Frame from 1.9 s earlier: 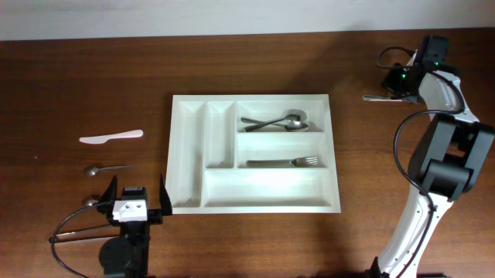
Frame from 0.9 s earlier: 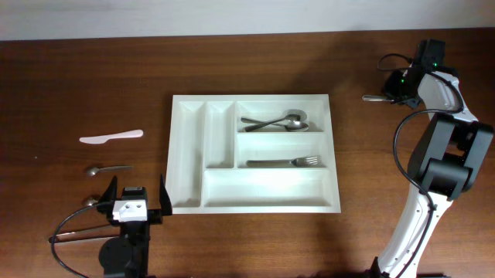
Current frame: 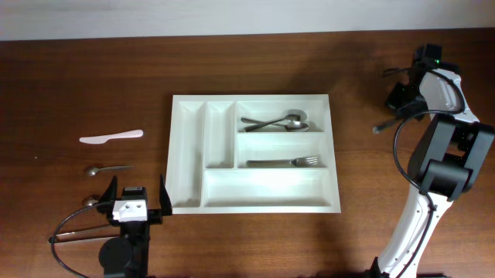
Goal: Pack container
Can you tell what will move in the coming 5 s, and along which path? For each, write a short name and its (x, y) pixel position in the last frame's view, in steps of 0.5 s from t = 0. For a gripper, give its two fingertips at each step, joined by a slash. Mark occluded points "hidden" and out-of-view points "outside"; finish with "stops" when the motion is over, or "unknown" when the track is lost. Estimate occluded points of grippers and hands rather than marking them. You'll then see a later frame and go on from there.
metal fork: (402, 118) (413, 131) (415, 135) stops
robot's right gripper: (400, 116)/(400, 116) (410, 133)/(410, 133) (424, 119)/(424, 119) (444, 93)/(446, 94) (449, 120)/(452, 122) (422, 124)/(449, 138) (414, 129)/(442, 145) (409, 127)/(435, 144) (413, 129)/(438, 145) (406, 126)/(433, 141) (402, 133)/(428, 147)

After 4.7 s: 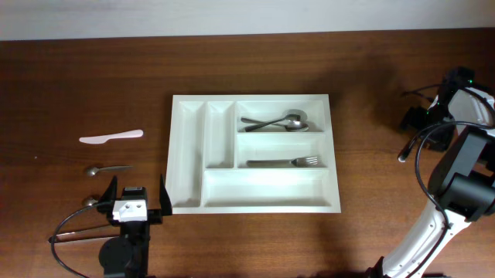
metal fork: (416, 137) (416, 137) (416, 137) (415, 137) (415, 135) (397, 106) (349, 92) (308, 109) (294, 140) (285, 146) (281, 149)
robot's right gripper: (402, 132)/(429, 147) (402, 131)/(429, 146) (404, 131)/(426, 143) (413, 137)/(415, 138) (413, 143)/(414, 143) (412, 99)/(412, 99) (330, 88)/(330, 88) (299, 106)/(299, 107) (293, 140)/(294, 141) (291, 138)/(291, 140) (288, 124)/(300, 149)

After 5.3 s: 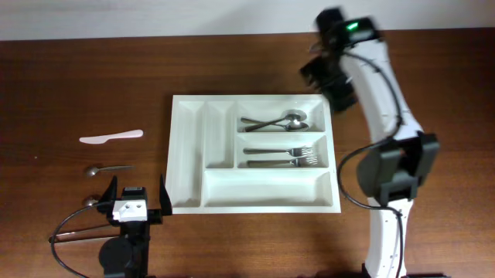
robot's left gripper: (115, 181)/(160, 178) (115, 181)/(160, 178) (115, 181)/(160, 178) (115, 181)/(160, 179) (115, 181)/(160, 178) (115, 181)/(160, 179) (115, 179)/(160, 177) (114, 191)/(160, 187) (77, 209)/(121, 182) (58, 274)/(72, 223) (68, 274)/(70, 226)
robot's right gripper: (314, 80)/(338, 106) (348, 60)/(388, 72) (377, 112)/(427, 113) (455, 157)/outside (460, 137)/outside (450, 127)/(489, 141) (457, 139)/(493, 156) stops

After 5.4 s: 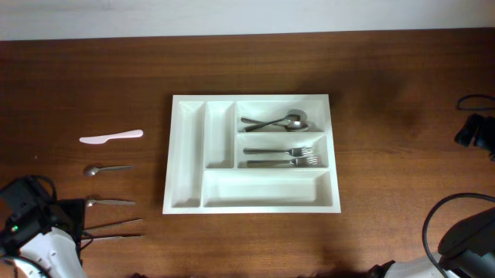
metal tongs: (96, 232) (96, 232) (96, 232) (96, 232) (96, 232) (96, 232) (86, 227) (73, 196) (163, 143) (238, 155) (264, 179)
robot's left gripper: (70, 266)/(73, 222) (82, 266)/(87, 225) (90, 257)/(95, 218) (94, 257)/(100, 219) (94, 257)/(100, 219) (94, 248)/(98, 229) (94, 240)/(95, 237) (68, 207)/(70, 203) (155, 120)/(161, 119) (255, 159)/(258, 162) (268, 175)/(270, 179)

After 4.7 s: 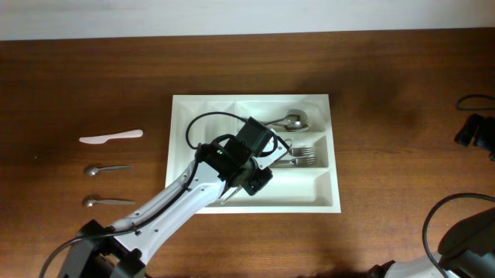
metal tongs: (257, 172) (269, 184) (265, 181) (267, 188) (263, 195) stops
robot's left gripper: (258, 169)/(262, 172) (274, 180)/(275, 185) (265, 171)/(265, 179) (270, 184)/(269, 192) (272, 171)/(271, 208) (283, 111)/(303, 150) (164, 122)/(206, 110) (112, 190)/(127, 152) (119, 211)/(131, 174) (105, 219)/(112, 182) (103, 224)/(115, 188)

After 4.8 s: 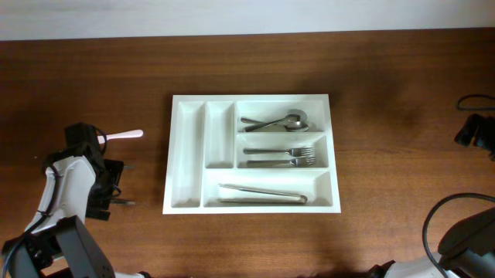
robot's left gripper: (101, 219)/(112, 182) (100, 228)/(109, 191) (101, 227)/(108, 191) (103, 228)/(108, 191) (102, 233)/(103, 197) (104, 233)/(106, 196) (101, 232)/(102, 195) (104, 229)/(105, 192) (104, 229)/(105, 192) (105, 231)/(107, 195) (105, 230)/(106, 196)

